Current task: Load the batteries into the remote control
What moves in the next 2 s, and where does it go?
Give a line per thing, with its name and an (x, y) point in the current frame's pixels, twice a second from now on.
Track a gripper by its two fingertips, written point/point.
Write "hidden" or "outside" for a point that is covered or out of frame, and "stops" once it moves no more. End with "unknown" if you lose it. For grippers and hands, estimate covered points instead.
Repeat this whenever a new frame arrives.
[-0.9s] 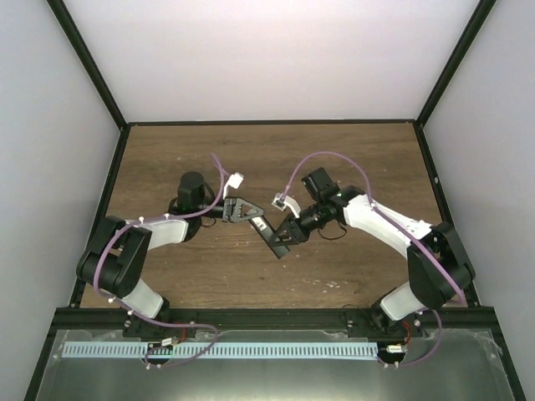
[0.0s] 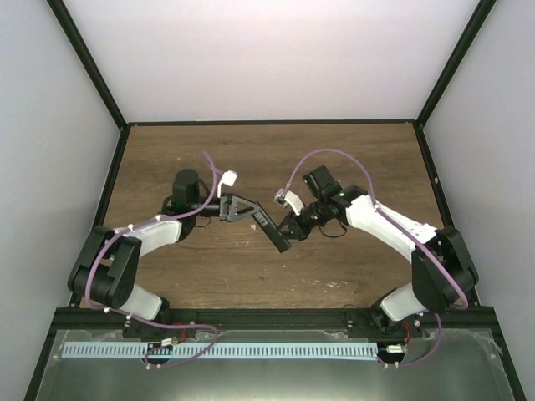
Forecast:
black remote control: (271, 228) (306, 212) (312, 211) (309, 211) (307, 211)
robot's left gripper: (256, 206)/(259, 209) (211, 188)/(229, 187) (203, 195)/(223, 192) stops
robot's right gripper: (275, 235)/(276, 234) (313, 215)/(315, 214) (325, 215)/(327, 213) (323, 217)/(328, 213) (312, 219)/(326, 209)

